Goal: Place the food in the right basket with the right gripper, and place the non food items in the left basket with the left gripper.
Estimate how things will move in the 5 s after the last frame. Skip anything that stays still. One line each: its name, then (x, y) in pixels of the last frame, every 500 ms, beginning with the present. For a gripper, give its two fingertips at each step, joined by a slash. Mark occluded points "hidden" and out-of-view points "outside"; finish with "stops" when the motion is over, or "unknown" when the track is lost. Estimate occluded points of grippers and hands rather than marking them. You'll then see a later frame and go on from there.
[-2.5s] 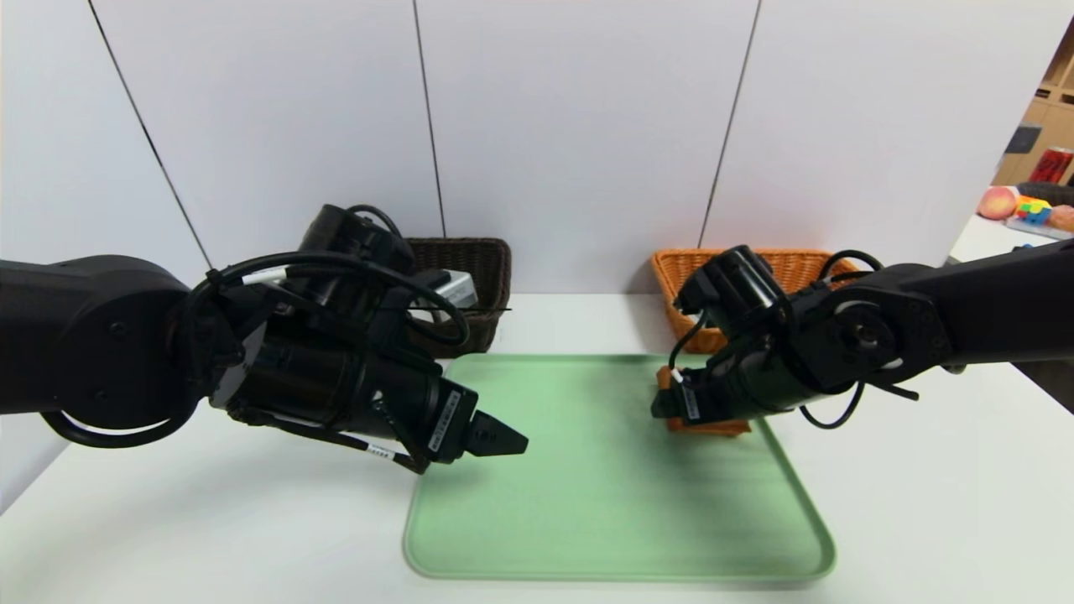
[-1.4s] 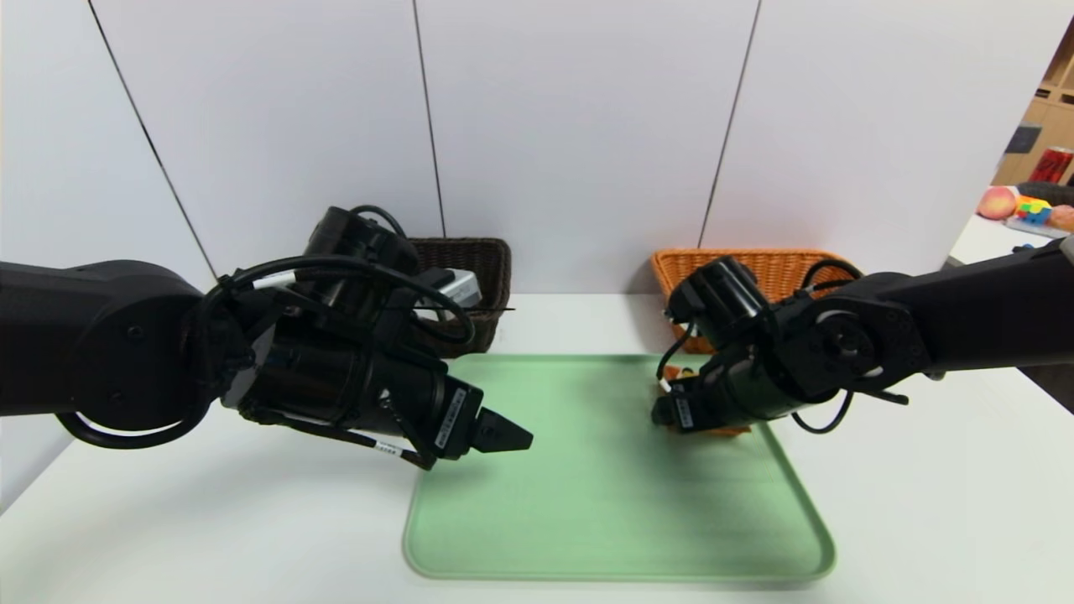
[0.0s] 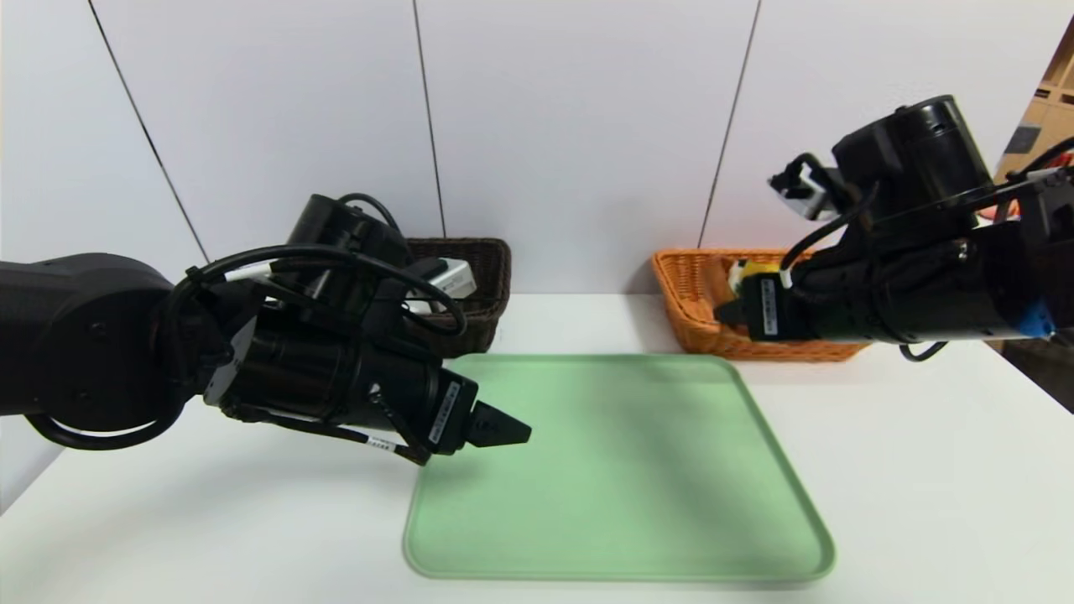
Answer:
toy waffle with cream and fruit: (750, 295) (750, 246) (752, 256) (752, 277) (750, 297) stops
robot's left gripper: (458, 395)/(528, 429) (457, 395)/(527, 428) (450, 399)/(519, 431) (448, 396)/(516, 425) (449, 397)/(516, 426) (448, 396)/(516, 425) (449, 393)/(516, 422) (446, 383)/(514, 412) (404, 363)/(475, 390) (310, 346)/(392, 366) (208, 398)/(300, 422)
robot's right gripper: (733, 305)/(778, 303) (742, 241)/(783, 243) (734, 259)/(769, 258) (738, 282)/(771, 280) (741, 291)/(774, 289) (740, 292)/(777, 290) (730, 286)/(787, 284) (734, 272)/(800, 269) (752, 260)/(832, 257) (818, 277)/(920, 273) (954, 382)/(1068, 371)

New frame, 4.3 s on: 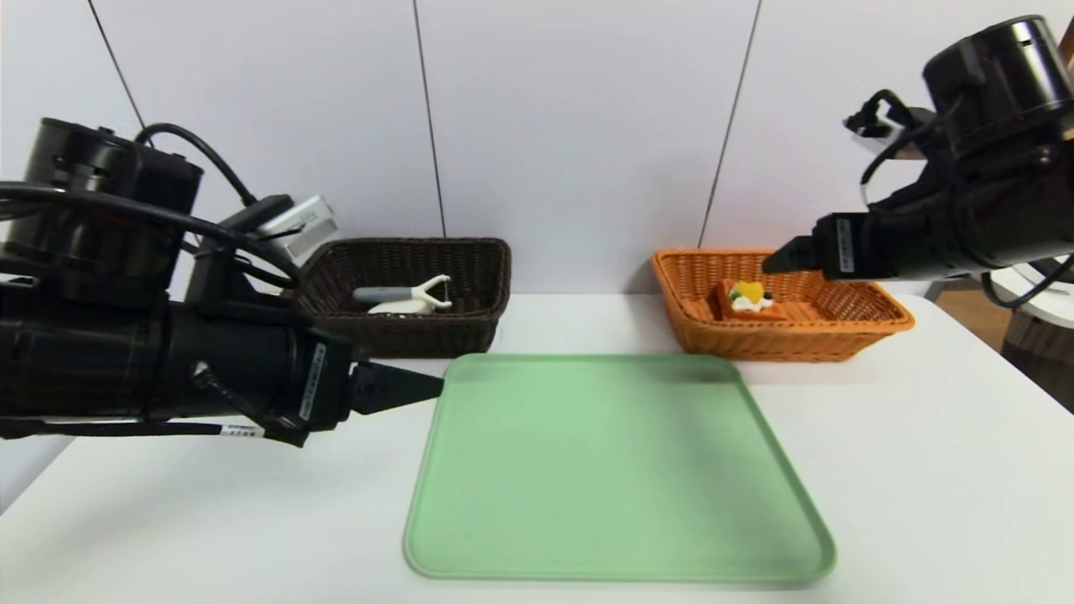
robot's left gripper: (366, 356)/(439, 382) (253, 362)/(342, 383) (156, 444)/(250, 475) (72, 545)/(170, 579) outside outside outside outside outside outside outside
robot's right gripper: (779, 261)/(872, 258) (879, 327)/(989, 320) (1054, 445)/outside outside/(452, 103) outside outside outside outside outside outside outside

